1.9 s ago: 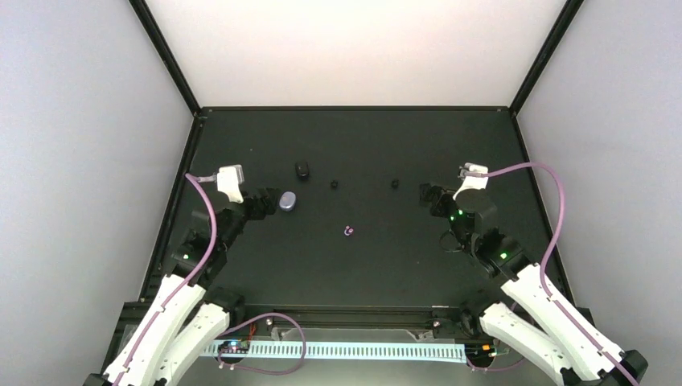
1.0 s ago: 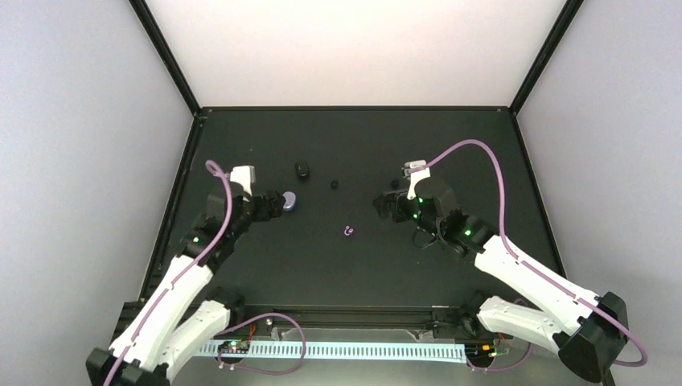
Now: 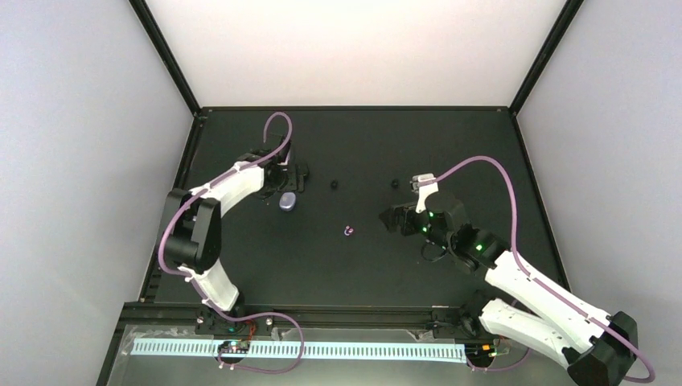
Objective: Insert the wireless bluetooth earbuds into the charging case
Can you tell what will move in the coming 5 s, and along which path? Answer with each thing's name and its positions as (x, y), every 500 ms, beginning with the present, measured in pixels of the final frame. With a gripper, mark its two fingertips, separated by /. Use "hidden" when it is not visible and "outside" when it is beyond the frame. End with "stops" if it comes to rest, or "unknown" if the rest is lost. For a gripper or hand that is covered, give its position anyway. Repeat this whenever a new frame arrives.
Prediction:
lavender charging case: (288, 200) (294, 200) (299, 199) (299, 199) (299, 199) (299, 199) (310, 206) (329, 217) (347, 227) (363, 228) (363, 236)
left gripper: (303, 176)/(302, 191) (308, 182)/(308, 197) (305, 188)/(305, 203) (283, 193)/(283, 206) (272, 204)/(270, 219) (271, 207)/(269, 223) (272, 207)/(270, 223) (275, 208)/(272, 224) (281, 209)/(277, 224) (314, 218)/(310, 231) (343, 227)/(341, 241)
right gripper: (380, 213)/(387, 229) (382, 216)/(388, 232) (372, 213)/(377, 229) (340, 198)/(339, 215) (296, 194)/(303, 211) (288, 194)/(298, 210) (299, 200)/(309, 215) (318, 211)/(329, 226) (338, 220)/(347, 235) (361, 221)/(361, 238) (363, 228)/(359, 244)

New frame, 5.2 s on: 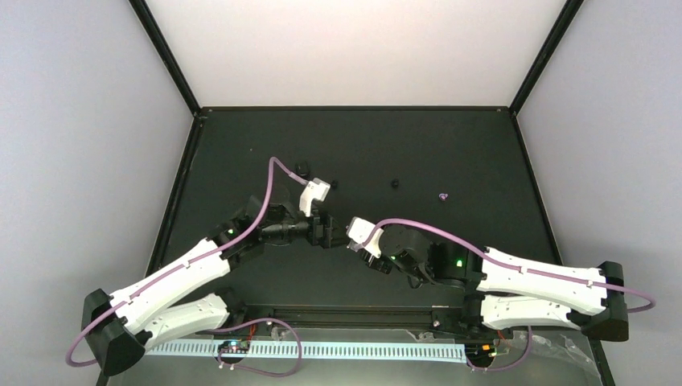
lavender charging case: (355, 240) (350, 238) (347, 237) (343, 239) (343, 238) (344, 235) (346, 233) (351, 228) (338, 231) (335, 233) (338, 229)
left gripper: (353, 228)/(351, 244) (353, 229)/(350, 244) (351, 228)/(349, 244) (350, 230)/(347, 245) (348, 230)/(346, 244) (349, 228)/(347, 242) (350, 226)/(349, 240) (352, 223)/(352, 238) (340, 225)/(339, 241) stops
right gripper: (356, 232)/(351, 247) (351, 230)/(346, 245) (348, 229)/(342, 244) (344, 231)/(339, 246) (344, 231)/(338, 246) (347, 225)/(339, 245) (353, 218)/(339, 246) (373, 208)/(346, 245) (390, 214)/(361, 254) (369, 209)/(343, 249) (358, 208)/(333, 243)

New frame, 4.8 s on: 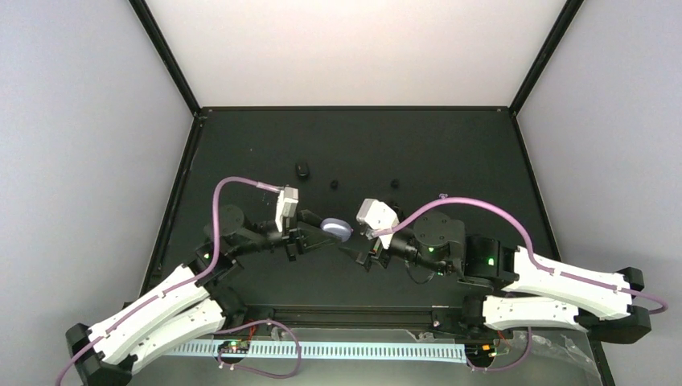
lavender charging case: (337, 229) (340, 227) (340, 225) (340, 223) (340, 221) (341, 220) (342, 220) (323, 220) (321, 228) stops
left gripper: (338, 224)/(337, 239) (340, 223)/(340, 238) (340, 221)/(340, 236) (340, 218)/(341, 233) (340, 217)/(341, 231) (341, 215)/(341, 230) (342, 215)/(342, 230) (325, 216)/(326, 230) (324, 224)/(324, 239) stops
right gripper: (362, 208)/(336, 245) (351, 207)/(328, 238) (346, 211)/(329, 234) (344, 212)/(331, 231) (343, 211)/(331, 229) (345, 210)/(331, 229) (350, 207)/(331, 230) (370, 185)/(347, 222) (352, 190)/(336, 234) (345, 199)/(328, 241) (347, 199)/(328, 238)

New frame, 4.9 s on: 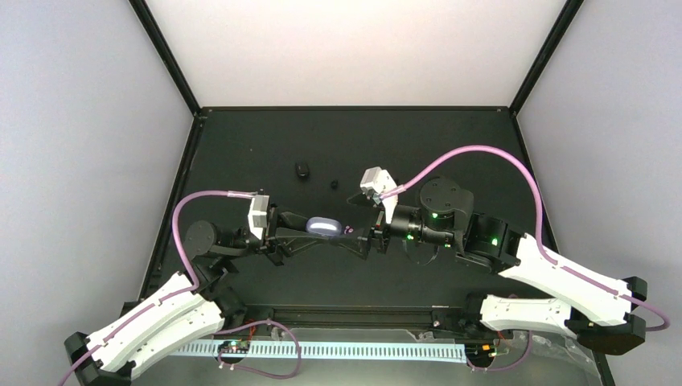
lavender charging case: (324, 228) (324, 227) (325, 228) (320, 227) (312, 233) (305, 240) stops
left gripper: (326, 224)/(326, 239) (326, 223)/(326, 239) (327, 227)/(326, 243) (323, 227)/(323, 244) (314, 234)/(314, 250) (308, 241)/(308, 256) stops
right gripper: (346, 199)/(327, 239) (349, 197)/(330, 235) (353, 189)/(331, 224) (364, 184)/(341, 219) (366, 199)/(353, 223) (357, 215)/(354, 227) (355, 208)/(353, 222) (418, 188)/(414, 200) (436, 187)/(438, 198) (433, 187)/(440, 199) (430, 188)/(439, 198)

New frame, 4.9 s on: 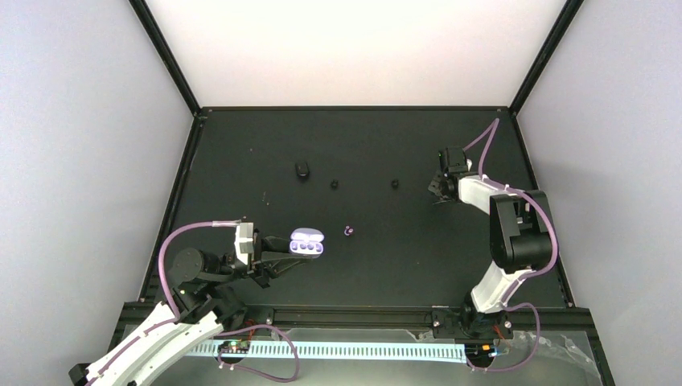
lavender charging case: (307, 243) (307, 243) (306, 243) (306, 243) (307, 236) (317, 207) (323, 183) (325, 173) stops
purple earbud: (443, 196) hidden hidden hidden hidden (393, 174) (372, 175) (341, 174) (324, 173) stops
left gripper: (309, 244)/(309, 259) (309, 244)/(309, 259) (309, 244)/(309, 259) (308, 244)/(308, 259) (309, 238)/(310, 252) (317, 211)/(320, 223) (321, 188)/(327, 200) (322, 179)/(329, 191) stops
right gripper: (430, 188)/(439, 198) (430, 188)/(438, 198) (430, 189)/(437, 196) (431, 190)/(436, 196) (417, 189)/(418, 195) (399, 180)/(397, 185) (372, 177)/(370, 182) (341, 176)/(340, 181) (324, 175)/(322, 180) stops

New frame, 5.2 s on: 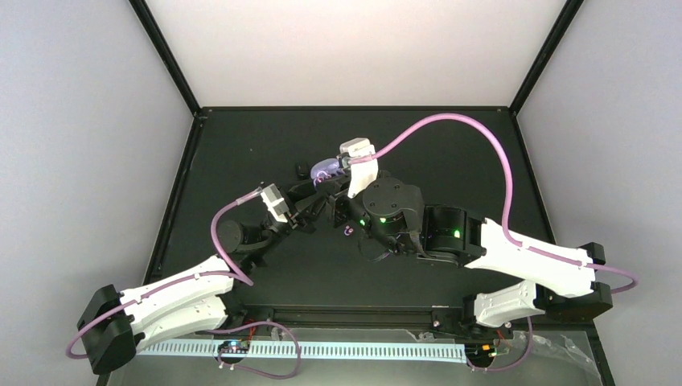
right gripper: (323, 179)/(322, 183) (322, 179)/(321, 183) (323, 179)/(322, 183) (322, 180)/(321, 184) (322, 180)/(321, 184) (323, 180)/(322, 184) (323, 179)/(322, 184) (325, 178)/(323, 184) (330, 177)/(328, 183) (335, 176)/(333, 182) (341, 175)/(339, 180)

